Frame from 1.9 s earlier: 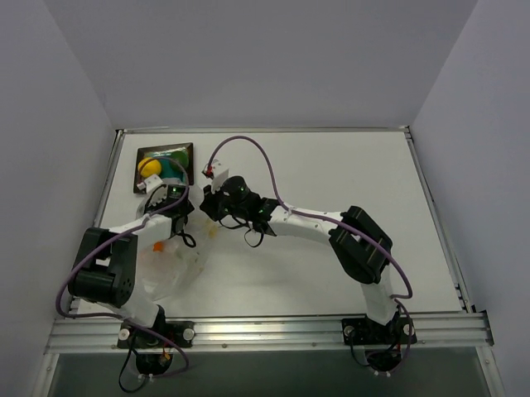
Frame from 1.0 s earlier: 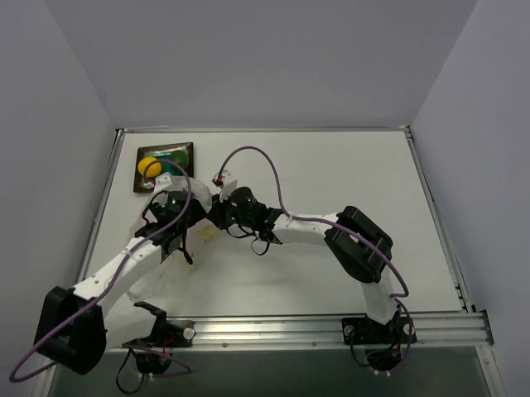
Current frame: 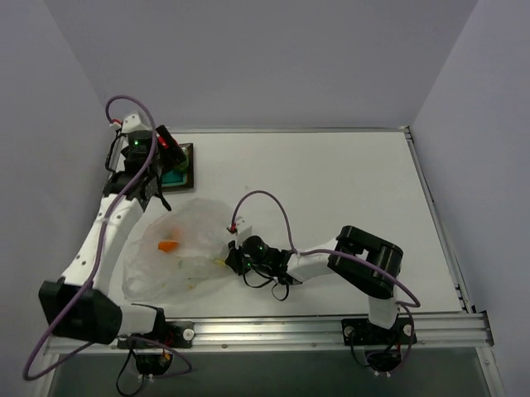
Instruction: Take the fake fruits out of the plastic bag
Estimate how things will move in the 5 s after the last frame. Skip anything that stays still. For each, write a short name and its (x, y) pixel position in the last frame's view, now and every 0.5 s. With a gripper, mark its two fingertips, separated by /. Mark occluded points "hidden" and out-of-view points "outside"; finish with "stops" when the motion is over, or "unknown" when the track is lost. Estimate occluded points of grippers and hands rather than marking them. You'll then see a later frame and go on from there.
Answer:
clear plastic bag: (180, 251) (182, 250) (182, 248) (180, 246) (172, 239) (179, 237) (193, 240) (196, 238) (197, 237) (195, 238) (191, 237)
red fake fruit: (166, 147) (173, 175) (176, 173) (177, 172) (173, 171) stops
orange fake fruit: (169, 241) (169, 241) (167, 241) (164, 238) (155, 235) (159, 231) (174, 229) (184, 225) hidden hidden hidden
robot's left gripper: (161, 159)/(180, 149) (168, 181)/(184, 172) (171, 178)/(187, 169) (168, 173)/(190, 162) (166, 174)/(173, 171) (166, 239)/(166, 239) (165, 250)/(167, 250) (169, 239)/(187, 232) (183, 229)/(201, 224) (183, 225)/(202, 221) (179, 220)/(204, 217)
robot's right gripper: (227, 261)/(227, 261) (225, 261)/(225, 261) (223, 260)/(223, 260) (218, 256)/(218, 256) (207, 237)/(207, 237) (217, 226)/(217, 226) (231, 259)/(231, 259) (228, 260)/(228, 260) (223, 255)/(223, 255) stops

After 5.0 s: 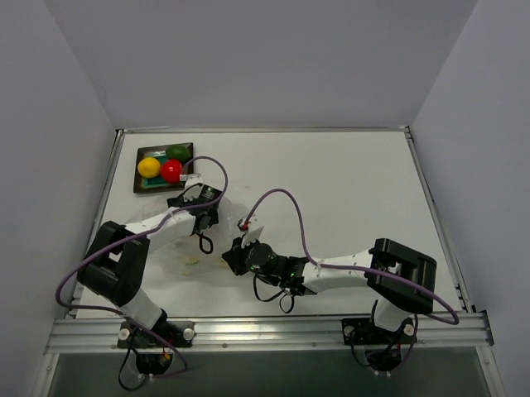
clear plastic bag: (190, 237) (190, 232) (194, 224) (195, 222) (194, 239) (197, 257) (195, 255) (195, 252) (186, 243) (169, 229) (171, 227)
orange fake fruit: hidden hidden hidden hidden (181, 170) hidden (149, 176) (152, 178) (156, 174) stops
robot's left gripper: (180, 221)/(204, 217) (188, 216)/(201, 213) (190, 217)/(203, 215) (200, 228)/(213, 228) (171, 157)/(185, 152) (157, 174)/(168, 168) (147, 177)/(158, 171) (148, 181)/(160, 175) (137, 173)/(160, 159) (143, 156)/(169, 142) (166, 174)/(194, 174)
robot's right gripper: (223, 256)/(223, 256) (224, 253)/(224, 253) (229, 242)/(229, 242) (226, 227)/(226, 227) (226, 277)/(226, 277) (239, 279)/(239, 279) (236, 276)/(236, 276) (236, 272)/(236, 272) (226, 261)/(226, 261) (185, 248)/(190, 246) (220, 235)/(245, 223)

